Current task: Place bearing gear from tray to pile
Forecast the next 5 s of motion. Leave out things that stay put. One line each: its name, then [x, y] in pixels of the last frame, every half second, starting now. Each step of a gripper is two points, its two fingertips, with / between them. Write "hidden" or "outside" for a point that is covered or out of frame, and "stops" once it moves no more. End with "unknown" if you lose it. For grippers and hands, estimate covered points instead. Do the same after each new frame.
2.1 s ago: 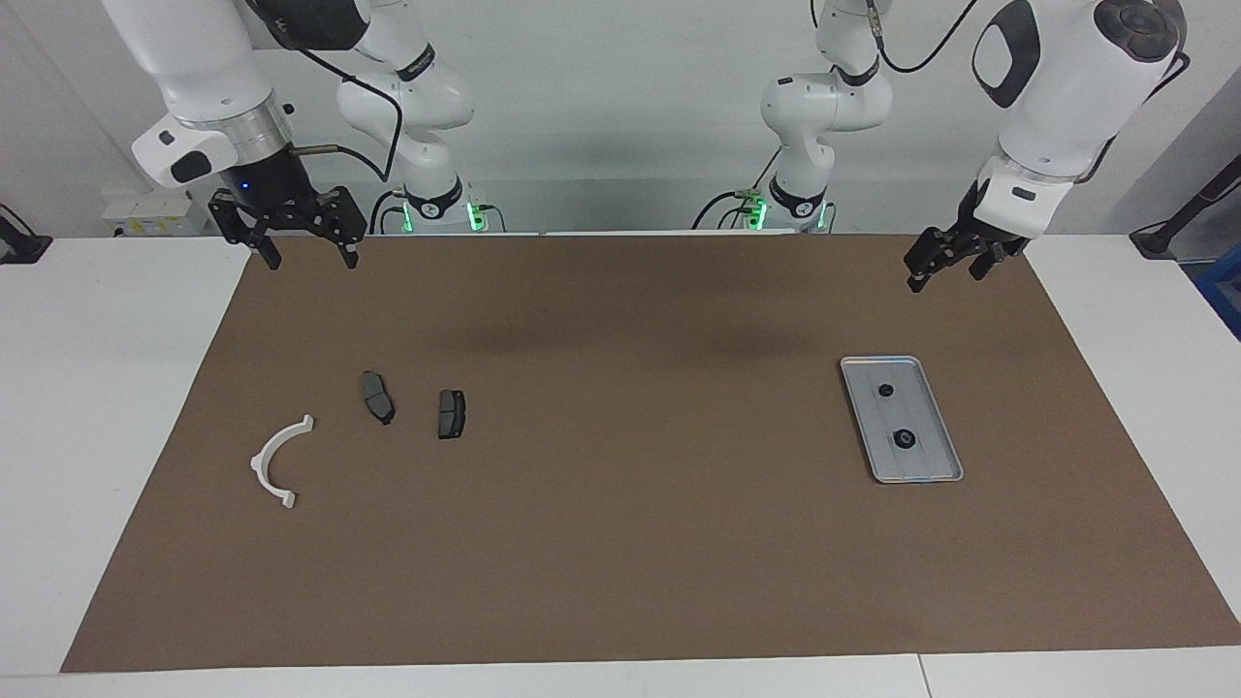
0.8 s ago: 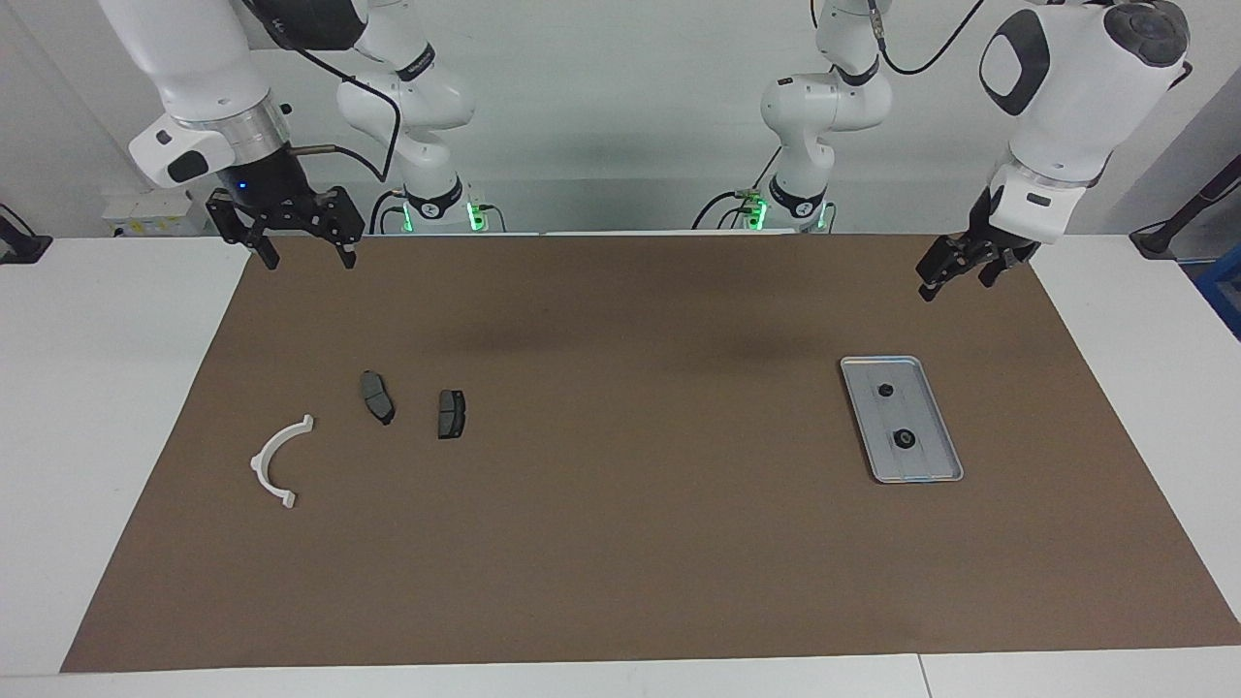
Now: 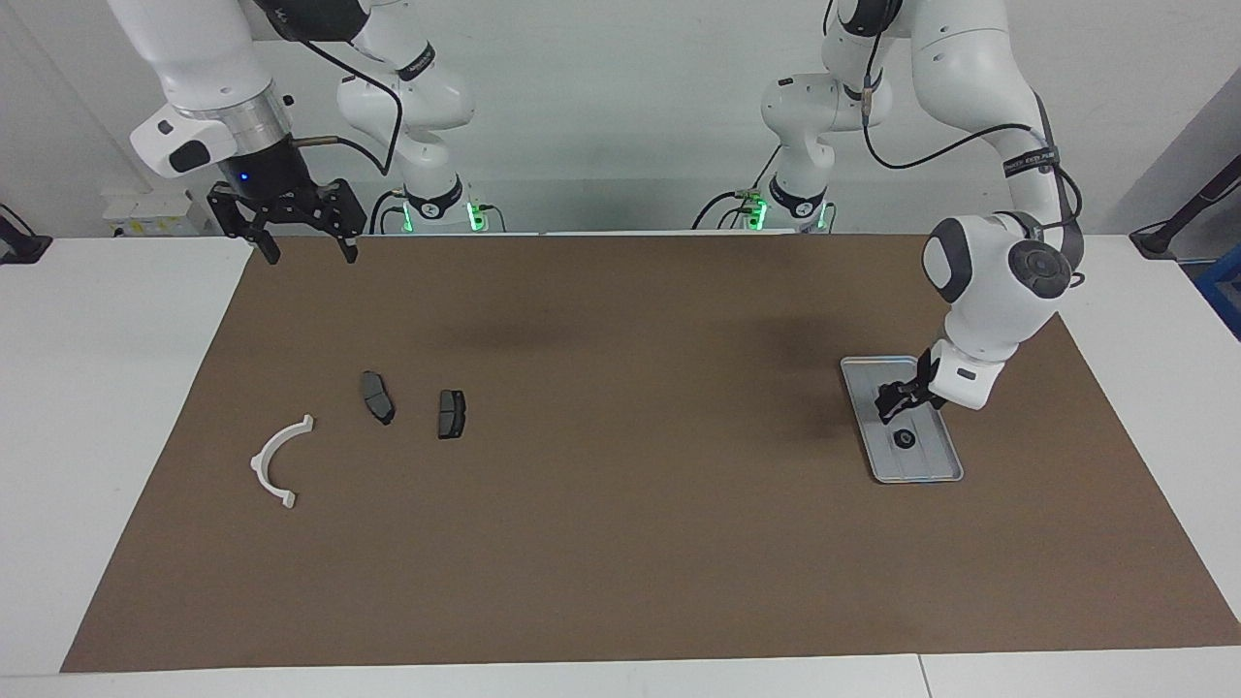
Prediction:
large black bearing gear: [904, 438] [904, 438] [904, 438] [902, 438] [900, 438] [874, 435] [732, 429] [674, 413] [678, 413] stops
robot's left gripper: [890, 419]/[936, 404] [893, 435]/[926, 424] [898, 442]/[928, 432] [900, 446]/[928, 437] [898, 446]/[921, 439] [882, 443]/[898, 436] [733, 438]/[748, 428] [676, 422]/[691, 413] [678, 423]/[695, 413] [734, 419]/[776, 395] [867, 392]/[913, 378]
robot's right gripper: [277, 259]/[349, 258] [273, 242]/[346, 241] [273, 242]/[345, 242] [271, 242]/[344, 242] [268, 242]/[340, 242] [265, 242]/[337, 242] [264, 242]/[336, 242] [259, 242]/[330, 242] [266, 240]/[337, 240] [279, 240]/[348, 241] [401, 243]/[465, 249]

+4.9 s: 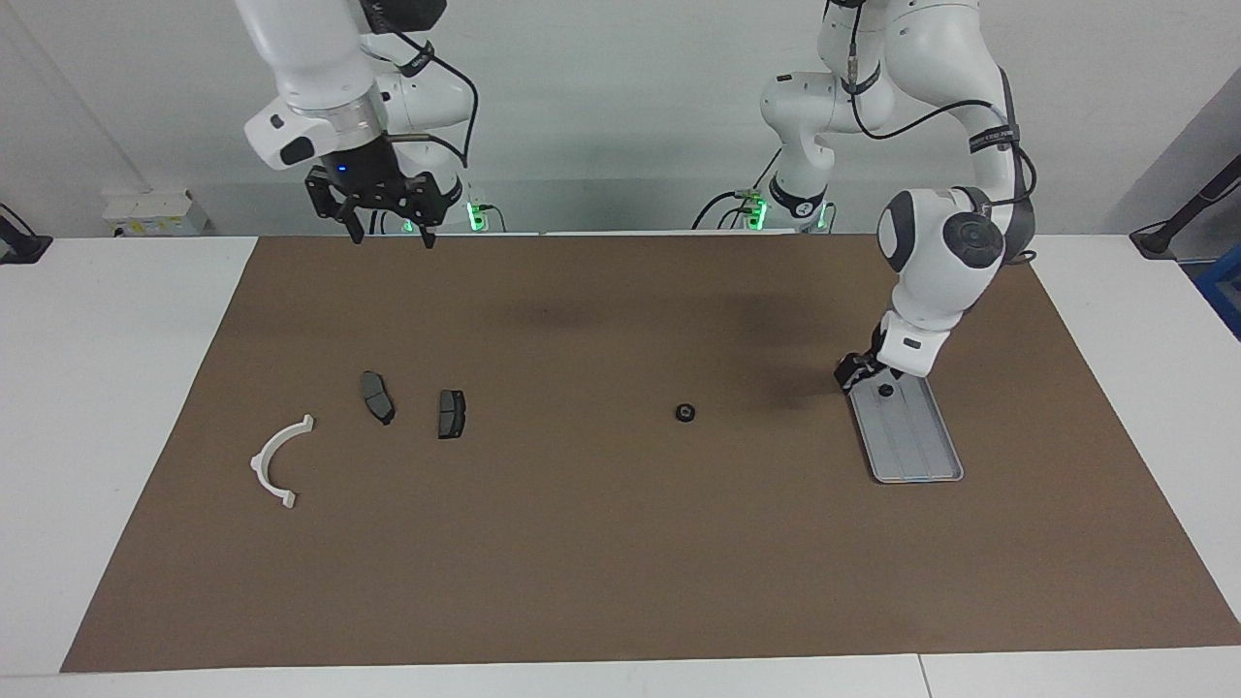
large black bearing gear: [685, 413] [685, 413] [685, 413] [685, 413] [685, 413] [685, 413] [685, 413] [679, 415] [668, 420] [534, 391] [382, 431]
small black bearing gear: [884, 390] [884, 390] [884, 390] [884, 390] [884, 390] [884, 390] [884, 390] [892, 388] [908, 386] [837, 386] [702, 417]
robot's left gripper: [855, 392]/[901, 377] [898, 393]/[943, 378] [895, 395]/[940, 381] [890, 396]/[922, 387] [877, 398]/[909, 390] [876, 397]/[904, 390] [876, 397]/[904, 390] [882, 397]/[895, 393] [906, 389]/[918, 386] [850, 391]/[862, 386] [696, 419]/[708, 414]
robot's right gripper: [376, 240]/[442, 246] [518, 280]/[574, 292] [598, 333]/[650, 351] [652, 374]/[701, 394] [663, 397]/[710, 417] [665, 401]/[711, 423] [670, 407]/[704, 423] [680, 413]/[697, 421] [666, 421]/[683, 429] [533, 392]/[555, 397] [365, 428]/[391, 424]

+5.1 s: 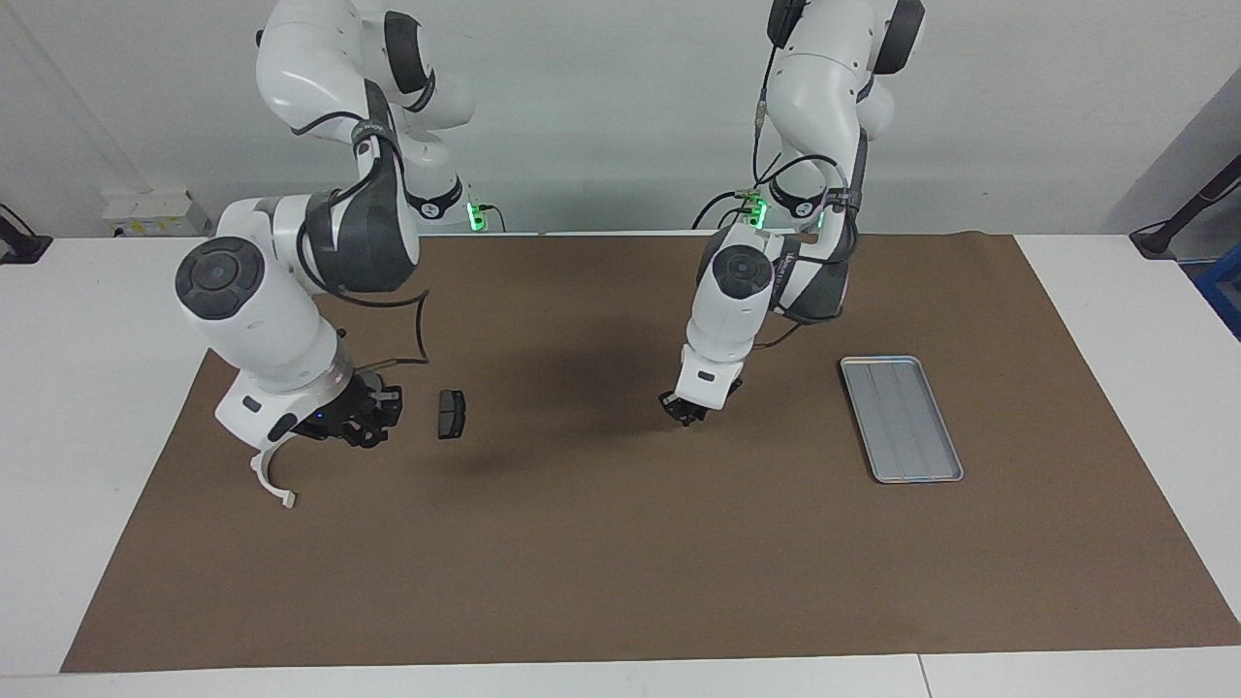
large black bearing gear: [363, 436] [382, 476] [379, 492] stops
robot's left gripper: [689, 423]/[701, 418] [684, 429]/[698, 423] [751, 438]/[791, 412] [901, 333]/[945, 310] [913, 320]/[958, 297] [923, 314]/[974, 300] [917, 311]/[970, 297] [926, 305]/[979, 292] [935, 296]/[988, 284] stops
robot's right gripper: [358, 437]/[384, 432] [376, 480]/[398, 476] [369, 502]/[391, 497] [371, 497]/[406, 490] [473, 412]/[534, 414] [605, 349]/[660, 364] [659, 378]/[709, 395] [657, 398]/[705, 416] [662, 402]/[706, 420] [672, 412]/[702, 423] [681, 417]/[693, 421]

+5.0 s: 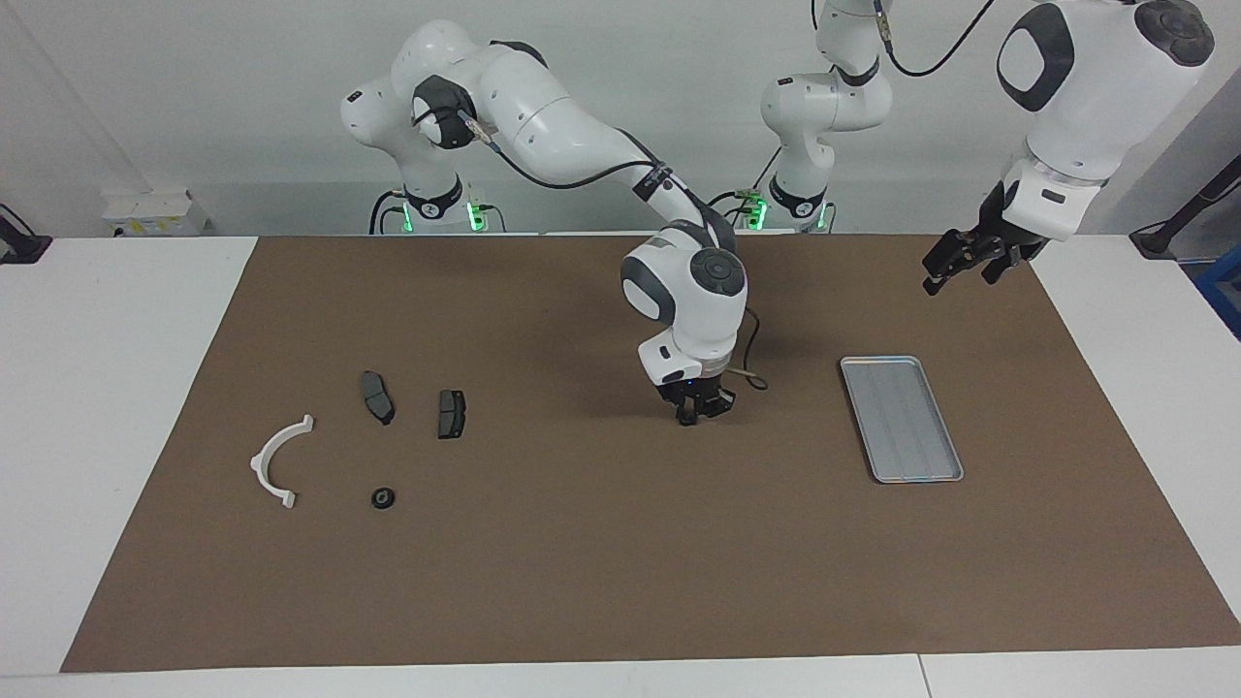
small black bearing gear: [688, 419] [669, 422] [543, 428] [444, 480] [436, 496] [442, 501] stops
robot's right gripper: [681, 417]/[693, 421] [654, 421]/[667, 425] [525, 416]/[541, 418] [433, 482]/[448, 481] [428, 495]/[443, 494] [434, 499]/[448, 498] [415, 498]/[467, 493] [392, 497]/[452, 493] [343, 446]/[407, 447] [289, 298]/[361, 296] [295, 235]/[367, 232]

